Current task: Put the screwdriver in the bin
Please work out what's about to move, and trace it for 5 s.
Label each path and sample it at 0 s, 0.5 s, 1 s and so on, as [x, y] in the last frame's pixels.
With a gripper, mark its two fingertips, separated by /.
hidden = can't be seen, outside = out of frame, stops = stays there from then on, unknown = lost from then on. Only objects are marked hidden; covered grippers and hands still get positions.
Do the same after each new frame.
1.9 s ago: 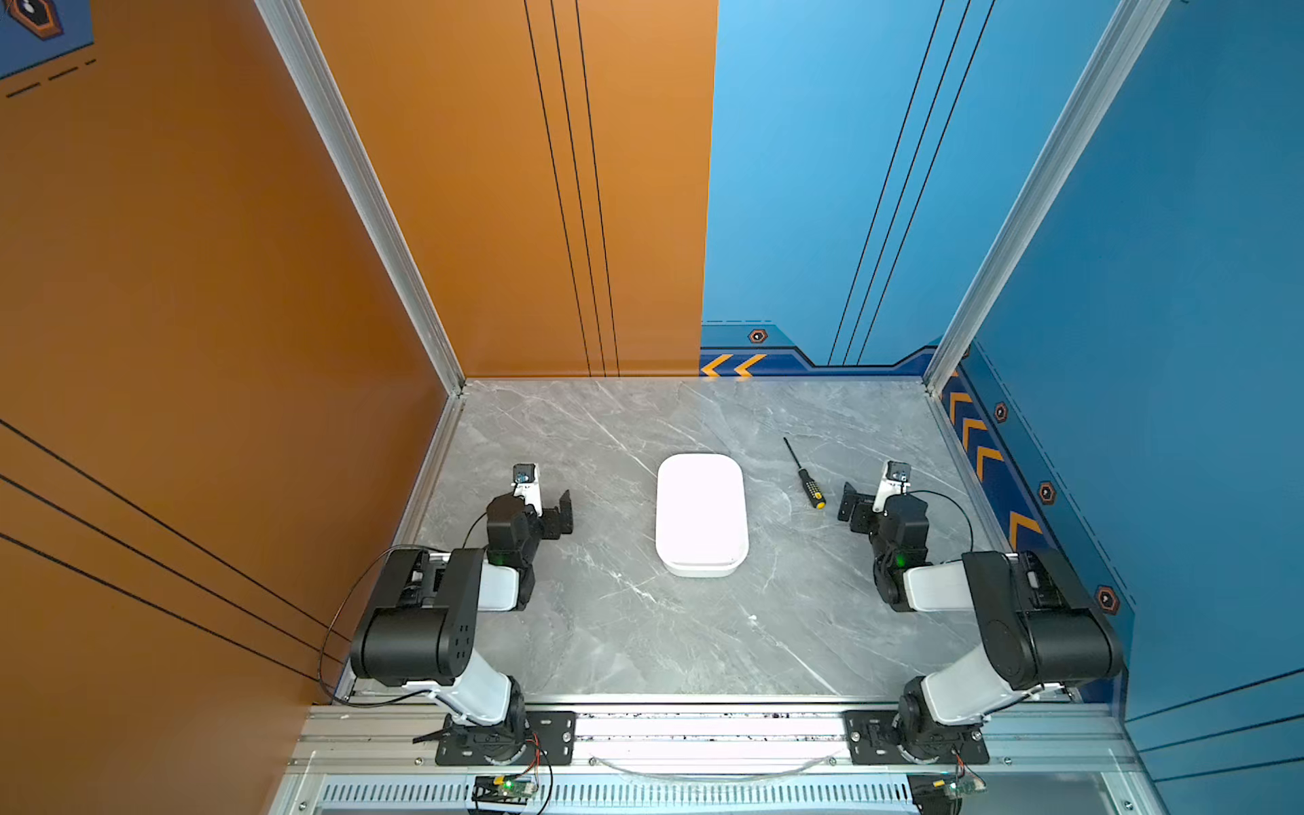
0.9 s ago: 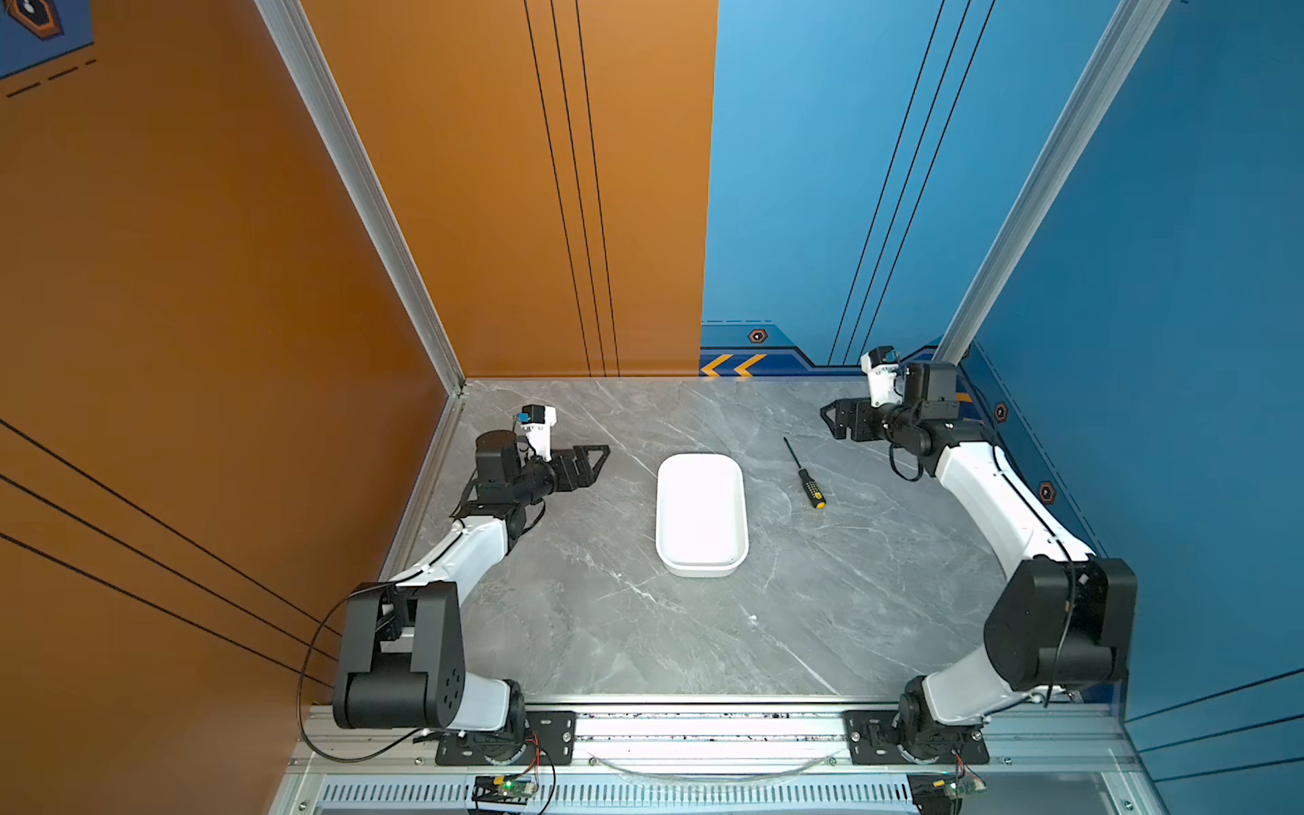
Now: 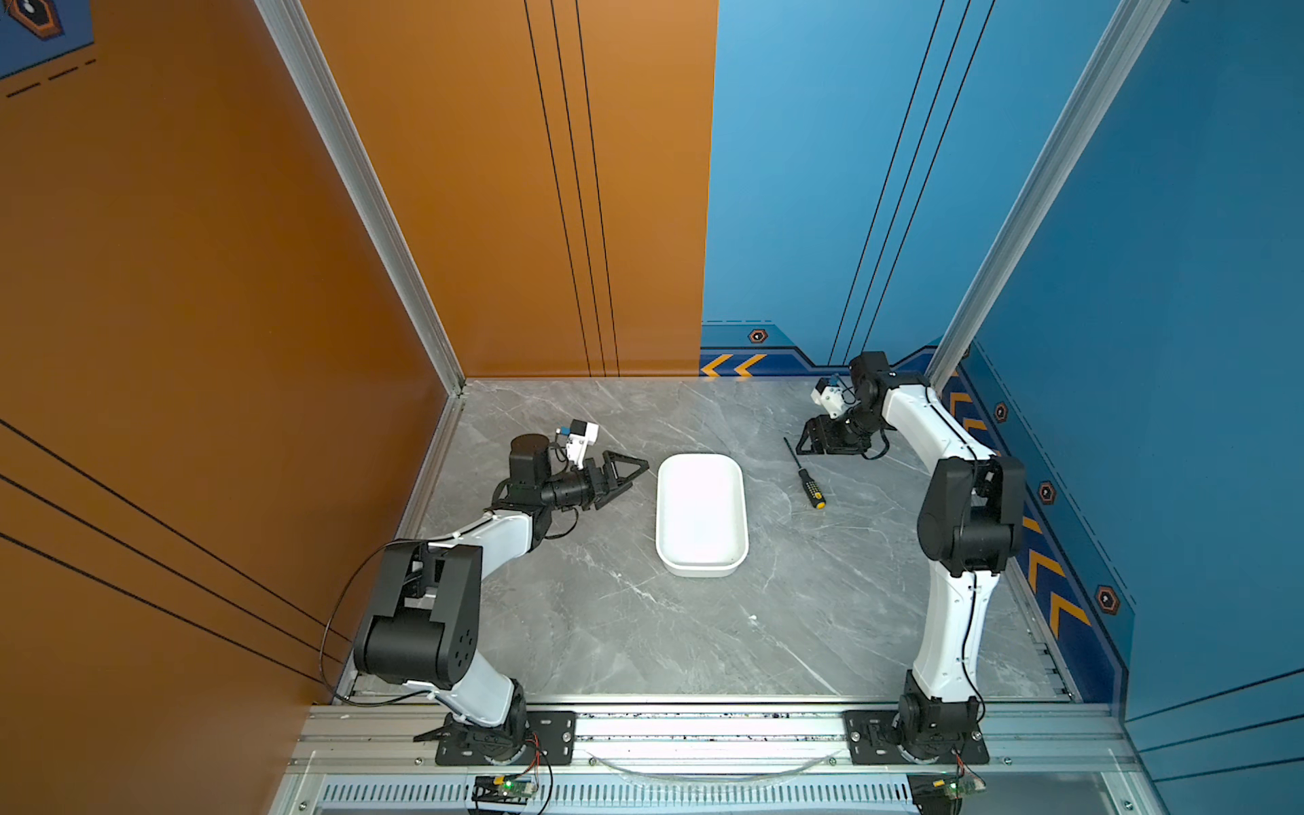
black and yellow screwdriver: [805, 475] [805, 475] [805, 475] [805, 475] [805, 475] [797, 460] [764, 441] [735, 464] [729, 485] [709, 504] [705, 514]
right gripper: [797, 450]/[807, 438] [803, 469]/[811, 458] [803, 482]/[818, 474] [804, 491]/[821, 485] [807, 491]/[819, 487] [798, 482]/[811, 478] [762, 470]/[776, 465] [731, 491]/[745, 489] [721, 510]/[735, 509] [701, 528]/[716, 528] [697, 537]/[711, 537]

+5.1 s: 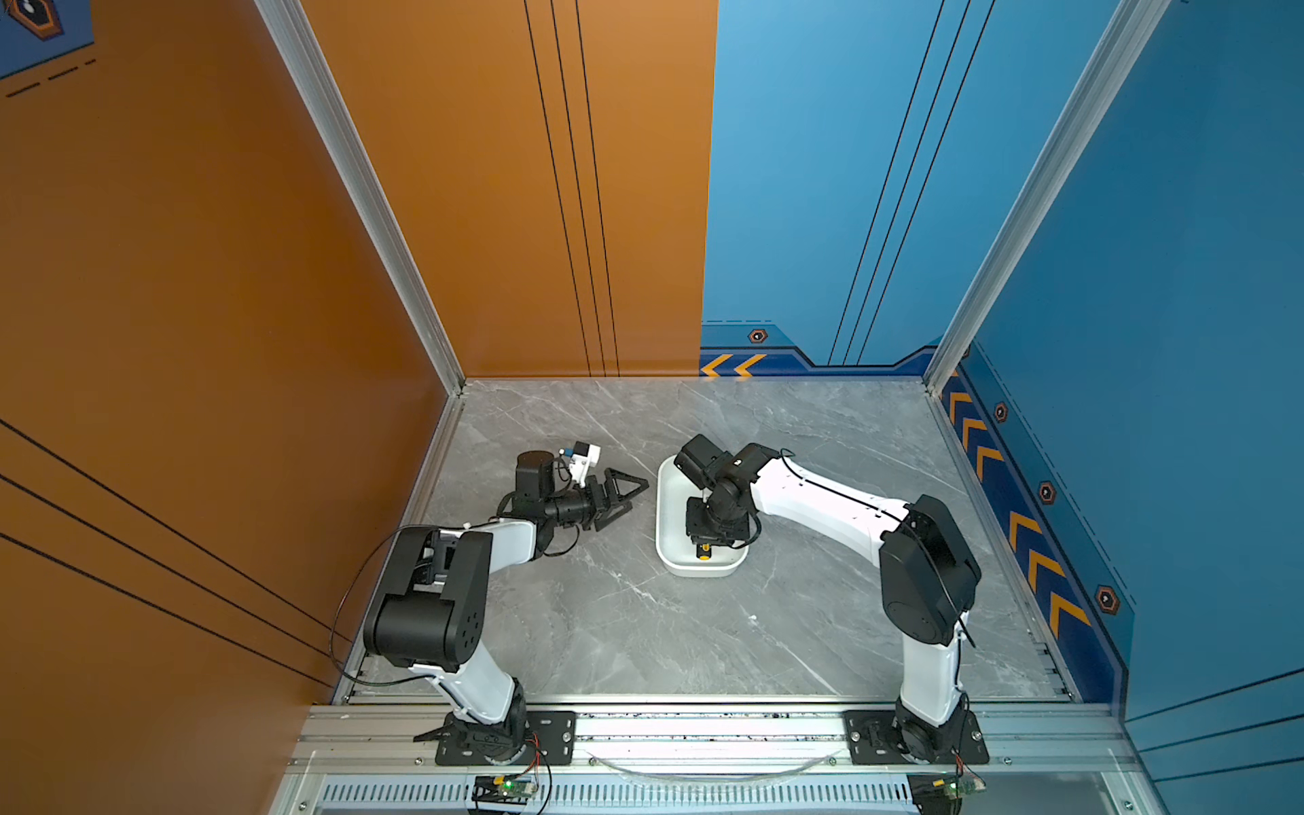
left gripper: [650, 483]/[634, 507] [650, 486]/[634, 509] [650, 487]/[634, 511] [650, 489]/[634, 512] [650, 489]/[634, 513] [648, 488]/[631, 512] [613, 471]/[599, 489] [564, 483]/[560, 499] [558, 489]/[556, 505] [552, 491]/[550, 507] [562, 487]/[560, 503]
right gripper: [697, 538]/[711, 538] [696, 545]/[709, 545] [695, 548]/[709, 548] [694, 550]/[710, 550] [691, 550]/[713, 550] [695, 538]/[719, 538] [754, 479]/[770, 485] [829, 489]/[841, 507] [858, 485]/[858, 505] [854, 493]/[850, 513] [850, 477]/[846, 497]

